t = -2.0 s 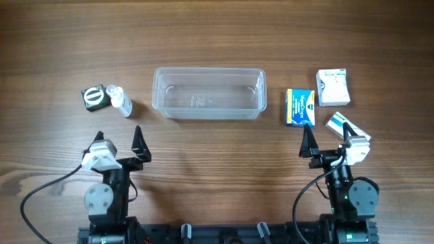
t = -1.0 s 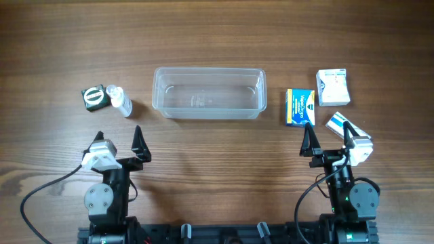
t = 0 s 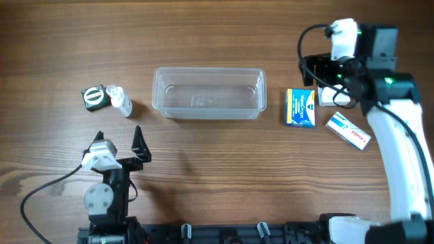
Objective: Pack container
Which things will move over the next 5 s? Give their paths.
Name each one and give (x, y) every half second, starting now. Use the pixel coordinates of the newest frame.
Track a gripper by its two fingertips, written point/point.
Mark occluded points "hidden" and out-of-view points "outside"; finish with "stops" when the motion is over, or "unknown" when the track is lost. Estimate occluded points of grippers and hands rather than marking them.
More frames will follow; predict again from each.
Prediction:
white medicine box: (333, 87) (333, 87) (333, 87) (333, 87) (334, 87) (336, 85) (333, 74) (307, 53) (257, 66) (247, 80) (245, 88)
robot's right gripper: (300, 65)/(336, 58) (308, 76)/(340, 79) (315, 84)/(346, 86) (321, 87)/(352, 90) (321, 89)/(348, 91) (326, 88)/(343, 90) (326, 71)/(343, 74) (286, 52)/(301, 55) (239, 71)/(256, 72) (238, 83)/(255, 86) (236, 88)/(255, 91)

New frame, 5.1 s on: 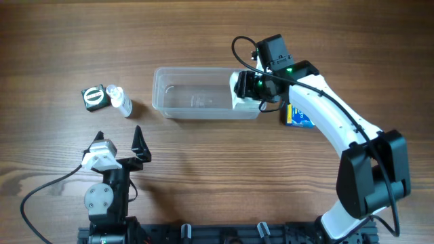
blue and yellow VapoDrops box: (300, 108) (300, 108) (300, 108) (300, 108) (300, 108) (300, 108) (300, 108) (301, 108) (301, 108) (294, 101) (272, 77)
robot's right gripper: (236, 89)/(256, 92) (231, 82)/(253, 85) (257, 71)/(284, 76) (291, 87)/(322, 95) (285, 101)/(313, 108) (293, 96)/(321, 103) (289, 97)/(317, 101) (288, 102)/(316, 105) (290, 108)/(311, 110) (290, 104)/(312, 106) (269, 72)/(289, 71)

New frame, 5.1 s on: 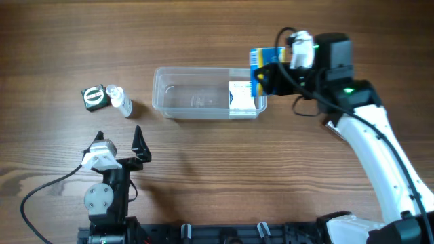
blue and yellow VapoDrops box: (268, 72) (258, 77) (248, 82) (245, 87) (241, 94) stops
robot's right gripper: (255, 73)/(276, 72) (235, 82)/(256, 84) (236, 82)/(259, 84) (235, 84)/(258, 85) (233, 84)/(259, 85) (225, 90)/(241, 88) (224, 97)/(240, 95) (225, 97)/(242, 95) (226, 89)/(248, 86) (291, 88)/(325, 99) (334, 106)/(356, 134)

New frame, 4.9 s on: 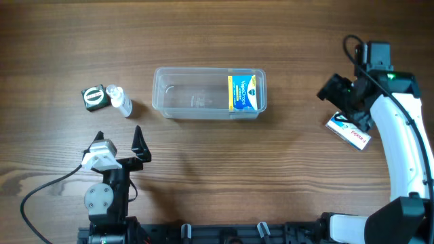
narrow white Panadol box: (349, 131) (349, 131) (349, 131) (349, 131) (349, 131) (347, 130) (342, 127) (331, 120) (318, 105) (290, 81) (238, 77)
robot's right gripper: (325, 97)/(353, 120) (343, 125)/(340, 156) (350, 118)/(336, 147) (365, 118)/(346, 144) (357, 121)/(342, 146) (349, 129)/(343, 140) (343, 126)/(347, 139) (327, 115)/(334, 121) (314, 103)/(321, 108) (292, 71)/(300, 71) (219, 87)/(231, 79)

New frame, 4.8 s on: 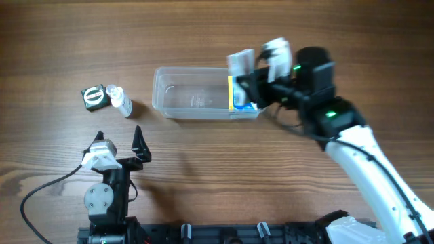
narrow white Panadol box: (243, 77) (229, 78) (218, 79) (199, 89) stops
robot's left gripper: (102, 133)/(137, 127) (102, 133)/(137, 127) (102, 133)/(137, 127) (102, 133)/(137, 127) (102, 133)/(137, 127) (102, 133)/(137, 127) (102, 133)/(137, 127) (102, 132)/(137, 127) (111, 130)/(146, 127) (95, 113)/(127, 100) (83, 94)/(116, 81)
robot's right gripper: (237, 79)/(247, 74) (212, 85)/(224, 75) (209, 78)/(219, 65) (199, 86)/(207, 71) (198, 95)/(210, 79) (204, 84)/(234, 67) (312, 45)/(350, 51) (323, 44)/(362, 52) stops

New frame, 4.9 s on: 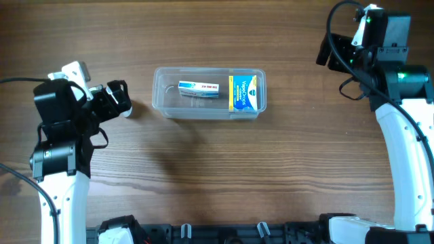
robot's left gripper: (91, 96)/(124, 84) (51, 101)/(80, 78) (69, 104)/(93, 84) (72, 102)/(97, 85) (78, 97)/(105, 85) (83, 101)/(110, 90) (85, 100)/(107, 91) (89, 99)/(104, 93) (87, 100)/(106, 93) (84, 99)/(107, 90) (90, 98)/(114, 90)

